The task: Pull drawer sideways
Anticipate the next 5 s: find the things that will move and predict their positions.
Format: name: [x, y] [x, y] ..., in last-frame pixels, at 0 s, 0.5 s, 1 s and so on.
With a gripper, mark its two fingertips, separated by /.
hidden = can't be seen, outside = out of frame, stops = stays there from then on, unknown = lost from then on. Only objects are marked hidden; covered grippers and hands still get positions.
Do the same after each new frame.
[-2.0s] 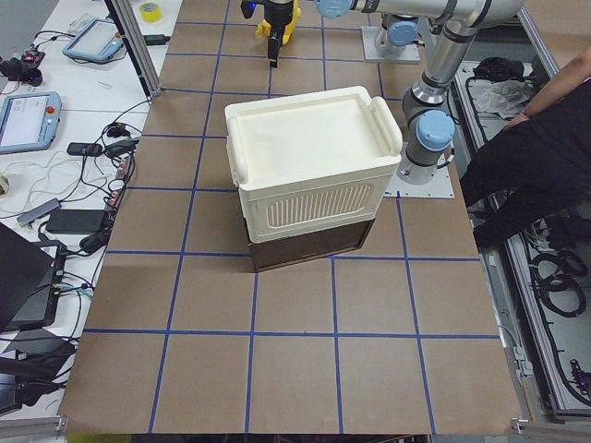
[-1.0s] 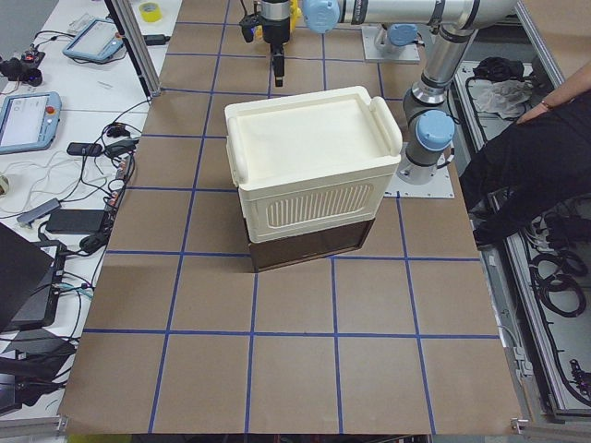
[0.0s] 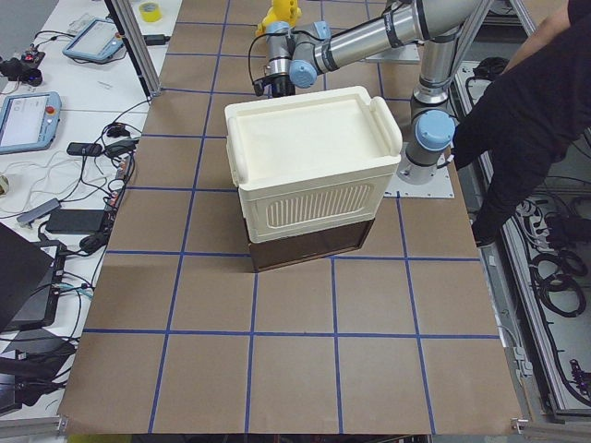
robot gripper: [284, 132]/[285, 124] [281, 143]/[283, 135] [277, 155]/[281, 147] [274, 166]/[278, 158] [274, 165]/[277, 159] [274, 164]/[277, 159] [274, 163]/[277, 158] [274, 162]/[277, 157] stops

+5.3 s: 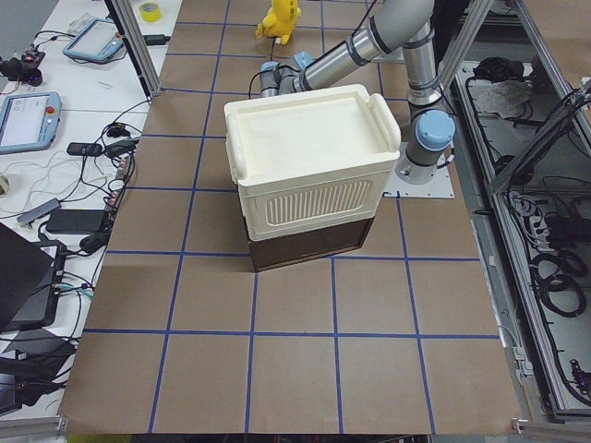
robot gripper: [273, 157]/[276, 152] [272, 154]/[275, 149] [271, 150]/[274, 146] [270, 147]/[273, 142] [269, 143]/[272, 138] [268, 139]/[271, 134] [266, 136]/[271, 129] [264, 132]/[270, 124] [260, 113]/[267, 108] [255, 95]/[261, 91] [252, 83]/[253, 78]

